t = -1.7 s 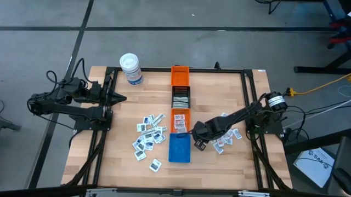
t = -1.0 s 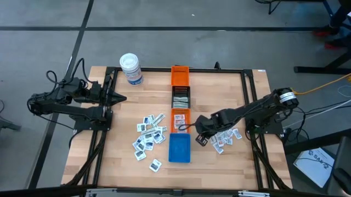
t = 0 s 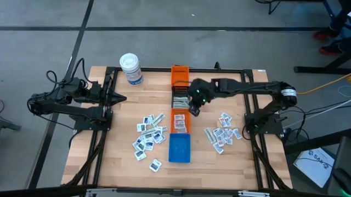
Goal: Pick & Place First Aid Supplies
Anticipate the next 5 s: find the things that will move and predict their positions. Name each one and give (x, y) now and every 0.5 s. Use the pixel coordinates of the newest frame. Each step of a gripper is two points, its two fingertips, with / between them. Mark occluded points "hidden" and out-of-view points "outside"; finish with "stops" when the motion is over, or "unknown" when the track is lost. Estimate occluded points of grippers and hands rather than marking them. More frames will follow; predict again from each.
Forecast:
wrapped bandage strip: (189, 103) (182, 95) stops
robot's right gripper: (189, 104)/(189, 104) (183, 94)/(183, 94) (182, 91)/(182, 91) (181, 93)/(183, 88) (184, 97)/(187, 91) (193, 117)/(197, 111) (214, 136)/(220, 131) (219, 143)/(226, 139) (218, 146)/(224, 142) (218, 144)/(222, 142) (218, 144)/(221, 142)

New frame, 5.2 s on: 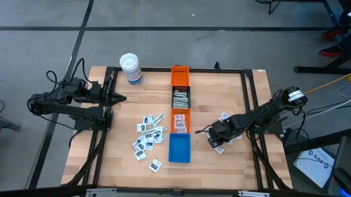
red and white packet: hidden hidden hidden (190, 123) (183, 120) stops
robot's right gripper: (217, 144)/(220, 143) (212, 145)/(215, 143) (201, 139)/(204, 137) (190, 128)/(192, 126) (181, 123)/(181, 120) (184, 122)/(184, 118) (183, 119)/(184, 111) (184, 123)/(188, 116) (196, 134)/(201, 126) (207, 138)/(213, 131) (205, 136)/(210, 129)

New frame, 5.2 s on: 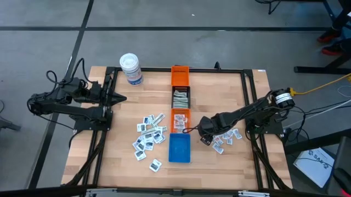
wrapped bandage strip: (210, 136) (210, 136) (210, 136) (204, 131) (191, 116) (183, 101) (180, 96) stops
robot's right gripper: (205, 136)/(210, 129) (205, 137)/(209, 132) (206, 135)/(208, 134) (201, 131)/(202, 131) (191, 116)/(191, 116) (183, 99)/(183, 99) (180, 91)/(180, 90) (179, 94)/(180, 91) (178, 97)/(180, 90) (179, 99)/(183, 93) (184, 113)/(188, 107)

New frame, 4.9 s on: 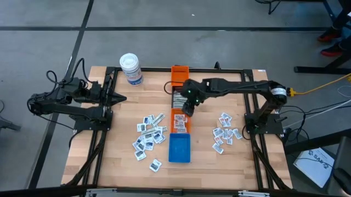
robot's right gripper: (183, 109)/(186, 103) (196, 128)/(201, 122) (213, 142)/(218, 135) (217, 146)/(223, 141) (219, 147)/(220, 139) (221, 147)/(218, 139) (221, 148)/(217, 140) (220, 147)/(218, 142) (219, 145)/(218, 144) (219, 145)/(219, 145) (212, 146)/(212, 146)

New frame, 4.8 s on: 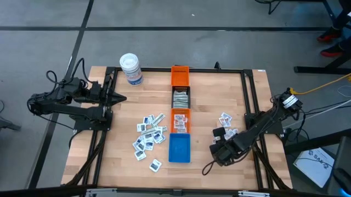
red and white packet: (217, 141) (206, 135) (194, 124) (182, 119) (179, 118) (178, 120) stops
robot's right gripper: (216, 147)/(216, 147) (205, 140)/(205, 140) (194, 128)/(194, 128) (185, 119)/(185, 119) (182, 119)/(181, 118) (182, 120)/(181, 117) (185, 125)/(184, 121) (198, 139)/(199, 135) (214, 149)/(216, 146) (220, 150)/(222, 147) (219, 152)/(221, 149)

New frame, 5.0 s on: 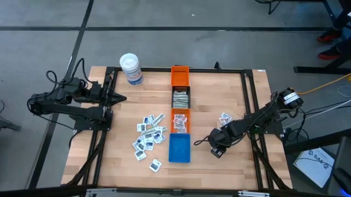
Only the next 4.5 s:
red and white packet: hidden hidden hidden hidden (189, 132) (186, 127) (183, 121) (179, 124) stops
robot's right gripper: (219, 152)/(221, 149) (219, 151)/(219, 151) (208, 150)/(208, 150) (202, 149)/(202, 149) (193, 134)/(193, 134) (185, 124)/(185, 124) (186, 120)/(186, 120) (184, 121)/(184, 119) (189, 125)/(188, 120) (199, 129)/(200, 124)

